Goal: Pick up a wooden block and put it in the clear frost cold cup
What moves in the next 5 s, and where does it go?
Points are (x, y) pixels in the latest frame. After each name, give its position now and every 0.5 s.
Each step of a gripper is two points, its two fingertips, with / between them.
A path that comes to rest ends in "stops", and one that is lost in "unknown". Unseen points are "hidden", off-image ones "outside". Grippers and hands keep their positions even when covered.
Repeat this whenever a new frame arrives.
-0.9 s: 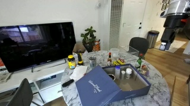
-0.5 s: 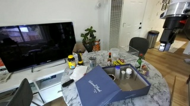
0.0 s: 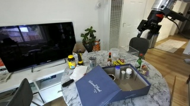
gripper: (148, 40)/(139, 38) (146, 37)/(136, 35) (139, 47)/(129, 44) (137, 52)/(129, 49) (136, 58)/(128, 55) (132, 61)/(124, 59) (132, 64)/(125, 61) (130, 66)/(123, 64) (127, 68)/(124, 67) (125, 67)/(124, 67) (124, 56)/(123, 56)

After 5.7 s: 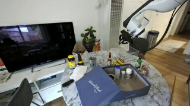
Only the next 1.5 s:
small wooden block: (118, 44) (116, 46) (115, 49) (115, 54)
gripper: (119, 44)/(119, 43) (117, 46)/(117, 45) (117, 48)/(116, 47) (114, 48)/(111, 44)

